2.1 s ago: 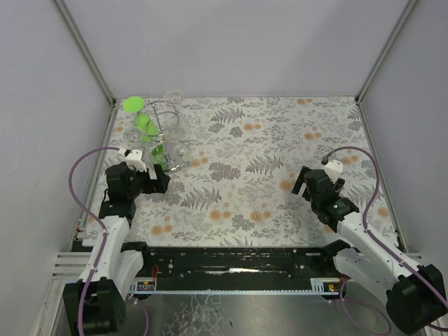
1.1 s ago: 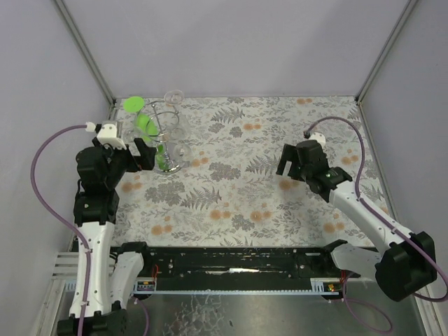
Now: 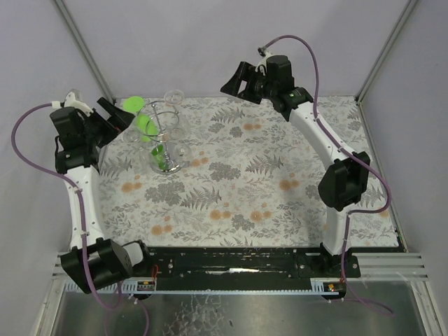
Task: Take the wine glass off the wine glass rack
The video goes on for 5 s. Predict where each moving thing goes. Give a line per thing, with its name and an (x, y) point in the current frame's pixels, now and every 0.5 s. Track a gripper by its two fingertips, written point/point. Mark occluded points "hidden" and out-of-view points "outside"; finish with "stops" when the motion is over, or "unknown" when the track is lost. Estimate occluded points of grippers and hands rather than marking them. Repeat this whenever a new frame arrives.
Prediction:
clear champagne flute: (141, 150) (141, 150) (141, 150) (141, 150) (141, 150) (141, 150) (141, 150) (140, 150) (137, 151) (135, 153) (120, 156)
robot's left gripper: (115, 129)/(133, 114) (107, 139)/(116, 121) (124, 148)/(128, 133) (128, 147)/(129, 136) (129, 143)/(129, 138) (129, 141)/(129, 138) (129, 138)/(129, 137) (129, 136)/(129, 135) (123, 138)/(123, 138) (120, 142)/(120, 141) (107, 145)/(107, 144)
robot's right gripper: (222, 90)/(237, 95) (221, 95)/(237, 101) (221, 98)/(236, 104) (221, 97)/(235, 103) (222, 96)/(236, 102) (222, 96)/(236, 102) (222, 96)/(236, 102) (222, 96)/(236, 102) (222, 96)/(236, 102) (221, 99)/(237, 105) (221, 99)/(237, 106)

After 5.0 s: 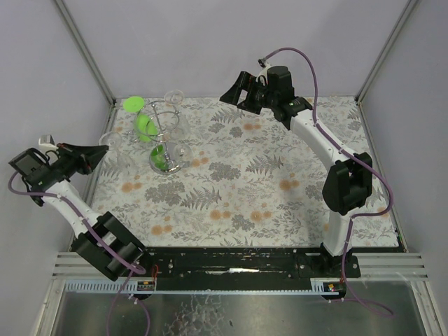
clear champagne flute: (120, 156) (118, 148) (107, 110) (130, 78) (170, 63) (248, 93) (265, 127) (274, 140) (277, 145) (279, 147) (280, 148)
robot's left gripper: (107, 145)/(107, 145) (105, 138)/(105, 138) (101, 113)/(102, 113) (130, 90)/(130, 91) (171, 85)/(172, 85) (240, 131)/(240, 132) (250, 166)/(250, 167) (253, 176)/(252, 176) (255, 177)/(255, 178) stops
robot's right gripper: (221, 99)/(237, 106) (223, 102)/(240, 108) (236, 95)/(253, 102) (252, 85)/(270, 93) (269, 88)/(288, 98) (296, 85)/(315, 98) (297, 109)/(313, 122) (289, 123)/(302, 137) (286, 122)/(299, 135) (282, 125)/(293, 136) (282, 127)/(293, 137)

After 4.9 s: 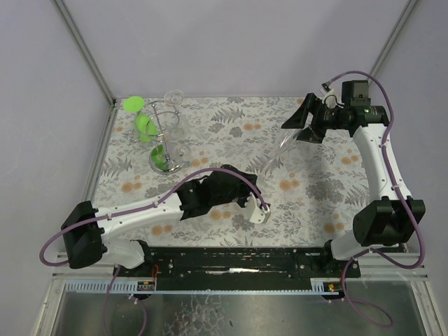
clear champagne flute: (280, 148) (281, 149) (286, 147) (303, 140) (311, 141) (321, 136) hidden hidden hidden hidden (308, 126)
robot's left gripper: (256, 179)/(256, 180) (256, 180)/(256, 180) (262, 165)/(254, 185) (260, 162)/(253, 187) (263, 149)/(263, 177) (252, 101)/(268, 129) (209, 84)/(231, 99) (180, 85)/(203, 91) (175, 86)/(198, 90) (175, 88)/(197, 93) (165, 86)/(187, 89)
robot's right gripper: (282, 127)/(294, 137) (282, 128)/(292, 136) (284, 129)/(294, 137) (294, 123)/(307, 130) (315, 124)/(330, 130) (321, 114)/(338, 118) (303, 101)/(319, 104) (305, 112)/(320, 116) (303, 114)/(317, 119) (300, 113)/(320, 120) (308, 97)/(332, 107)

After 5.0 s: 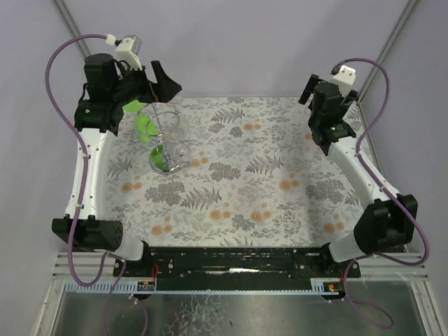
robot's left gripper: (156, 85)/(179, 86) (113, 96)/(131, 84) (106, 115)/(112, 96) (118, 120)/(119, 102) (127, 117)/(127, 103) (127, 113)/(127, 106) (127, 110)/(127, 107) stops
robot's right gripper: (312, 91)/(337, 101) (314, 74)/(342, 83) (301, 82)/(328, 89) (299, 84)/(326, 91) (300, 86)/(326, 93) (300, 86)/(326, 93) (300, 86)/(326, 93) (301, 84)/(328, 92) (303, 85)/(330, 92) stops

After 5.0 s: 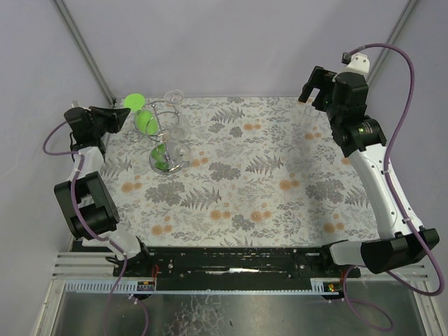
green wine glass: (143, 116) (140, 117) (138, 115) (138, 115) (136, 115) (126, 118) (122, 119) (118, 108) (121, 78) (197, 83) (259, 115)
robot's left gripper: (127, 108)/(127, 108) (126, 106)/(126, 105) (125, 103)/(125, 103) (125, 103)/(124, 103) (124, 103)/(124, 102) (118, 109)/(118, 109) (110, 111)/(109, 110) (110, 109)/(110, 109) (130, 86)/(131, 86) (206, 93)/(206, 94) (260, 137)/(260, 138)
robot's right gripper: (305, 87)/(332, 94) (305, 87)/(332, 94) (304, 88)/(332, 95) (304, 89)/(332, 96) (305, 90)/(332, 98) (305, 90)/(332, 98) (304, 90)/(332, 98) (304, 90)/(332, 97) (304, 86)/(333, 92) (323, 99)/(353, 107) (337, 121)/(368, 133)

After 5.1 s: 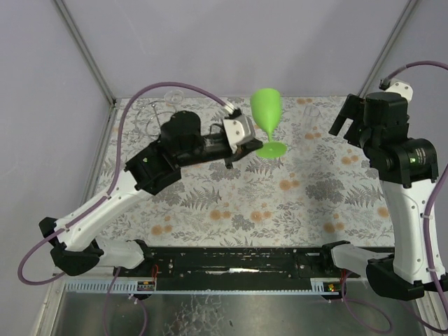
green wine glass: (268, 120) (284, 151) (281, 159) (284, 159) (284, 161) (286, 163) (287, 163) (289, 163) (314, 156) (311, 148) (296, 134)
robot's left gripper: (264, 144)/(264, 145) (273, 182)/(273, 183) (268, 189)/(267, 190) (269, 191)/(269, 192) (271, 192)/(271, 193) (271, 193)/(271, 194) (271, 193)/(271, 194) (274, 181)/(269, 195) (258, 139)/(266, 162) (254, 114)/(268, 134) (224, 85)/(243, 96)
robot's right gripper: (338, 123)/(369, 135) (328, 133)/(358, 146) (289, 151)/(311, 163) (280, 145)/(299, 157) (278, 147)/(298, 158) (277, 151)/(297, 162) (276, 151)/(295, 164) (280, 152)/(296, 162) (309, 138)/(330, 147) (323, 133)/(344, 142) (286, 118)/(306, 122)

